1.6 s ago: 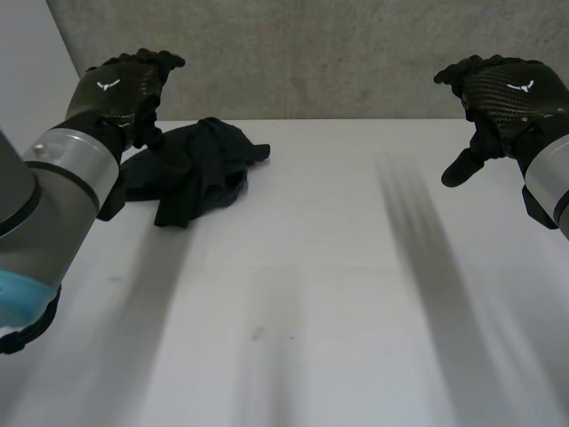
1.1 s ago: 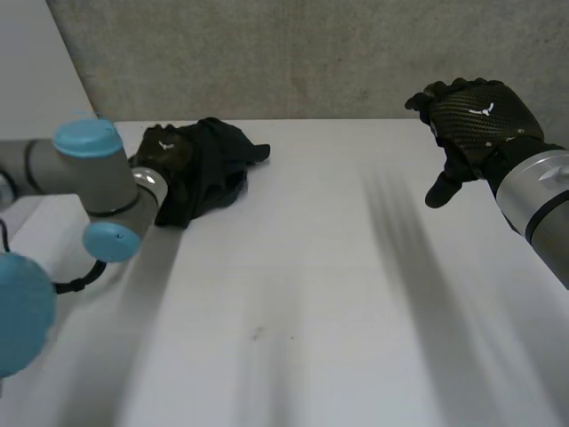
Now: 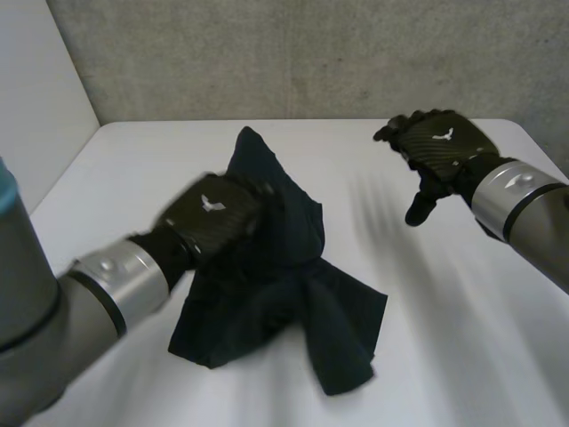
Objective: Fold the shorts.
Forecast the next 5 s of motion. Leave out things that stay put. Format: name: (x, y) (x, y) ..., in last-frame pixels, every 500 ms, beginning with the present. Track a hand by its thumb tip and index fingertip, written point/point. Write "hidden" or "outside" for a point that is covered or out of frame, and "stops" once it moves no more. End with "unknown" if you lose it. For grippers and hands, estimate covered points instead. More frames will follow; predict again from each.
dark shorts: (276, 276) (278, 285) (280, 294) (182, 218) (297, 225) (324, 231) (327, 236) (323, 241) (316, 247) (320, 236) (326, 237)
left robot hand: (258, 249)/(277, 197) (242, 237)/(255, 193) (225, 225)/(232, 189) (108, 109)/(110, 80) (356, 239)/(373, 208) (329, 253)/(345, 213) (247, 240)/(259, 195) (224, 210)/(232, 169) (217, 120)/(222, 68) (242, 249)/(249, 197) (281, 258)/(289, 214)
right robot hand: (411, 221)/(375, 137) (402, 249)/(362, 168) (393, 277)/(349, 198) (395, 281)/(350, 203) (468, 240)/(445, 163) (462, 243)/(428, 182) (434, 256)/(389, 214) (395, 264)/(370, 231) (358, 271)/(339, 229) (363, 222)/(343, 182) (368, 225)/(348, 185)

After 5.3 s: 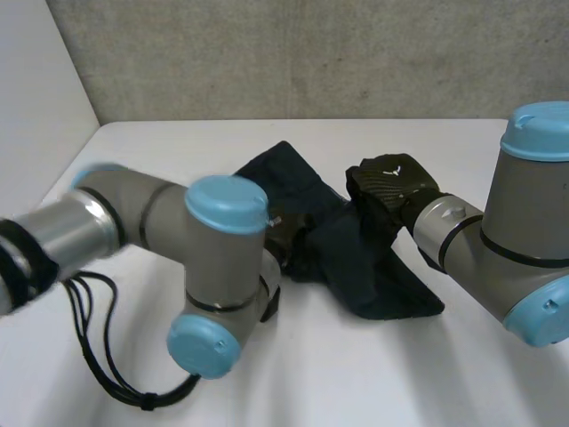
dark shorts: (329, 238) (298, 240) (267, 241) (249, 242) (248, 242) (248, 242) (248, 241) (249, 239) (250, 236) (244, 233) (241, 226)
left robot hand: (304, 263)/(313, 224) (263, 280)/(271, 240) (222, 297)/(230, 256) (195, 305)/(201, 263) (189, 301)/(194, 258) (183, 296)/(186, 252) (178, 293)/(181, 250) (175, 291)/(179, 252) (170, 279)/(175, 243) (157, 224)/(160, 190) (152, 187)/(155, 155)
right robot hand: (372, 227)/(350, 187) (352, 232)/(333, 192) (332, 237)/(315, 197) (320, 240)/(304, 200) (320, 239)/(304, 200) (320, 239)/(304, 200) (320, 240)/(304, 201) (321, 244)/(304, 204) (322, 256)/(306, 212) (323, 297)/(314, 238) (324, 299)/(321, 243)

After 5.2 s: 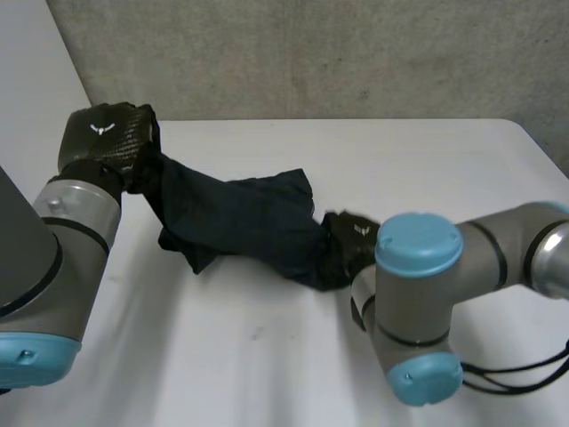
dark shorts: (242, 221) (284, 151) (293, 206) (279, 103) (290, 184) (296, 259) (293, 285) (286, 286) (284, 284) (287, 280) (292, 272)
left robot hand: (156, 182)/(158, 151) (120, 71)/(117, 37) (185, 120)/(187, 93) (172, 88)/(172, 60) (193, 223)/(200, 190) (172, 302)/(199, 237) (170, 297)/(197, 233) (190, 251)/(201, 215) (194, 298)/(207, 258) (190, 383)/(212, 327) (198, 348)/(212, 310)
right robot hand: (324, 278)/(324, 233) (411, 82)/(393, 43) (357, 144)/(345, 111) (371, 109)/(363, 74) (375, 225)/(363, 198) (393, 318)/(379, 292) (399, 348)/(385, 320) (395, 346)/(381, 318) (393, 324)/(378, 294) (394, 295)/(378, 263) (400, 281)/(384, 247)

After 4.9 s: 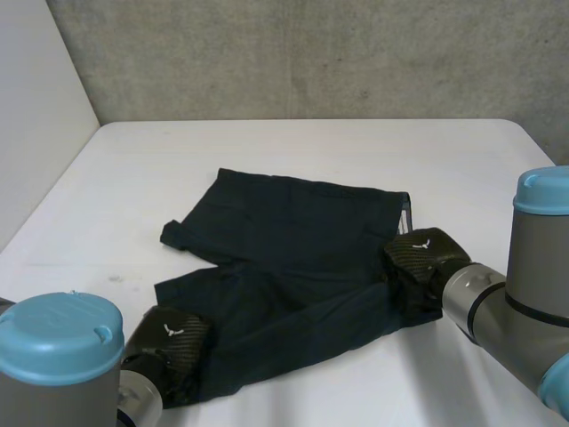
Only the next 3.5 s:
dark shorts: (289, 280) (302, 238) (308, 207) (310, 215) (307, 216) (308, 222) (309, 227) (309, 231)
left robot hand: (197, 378)/(212, 338) (203, 230)/(212, 197) (232, 165)/(240, 127) (222, 181)/(234, 114) (202, 231)/(211, 172) (227, 241)/(237, 181) (252, 250)/(263, 190) (272, 258)/(284, 197)
right robot hand: (400, 294)/(384, 260) (400, 230)/(383, 196) (386, 174)/(374, 137) (403, 195)/(384, 137) (403, 254)/(389, 214) (384, 254)/(369, 206) (364, 253)/(349, 198) (349, 253)/(333, 192)

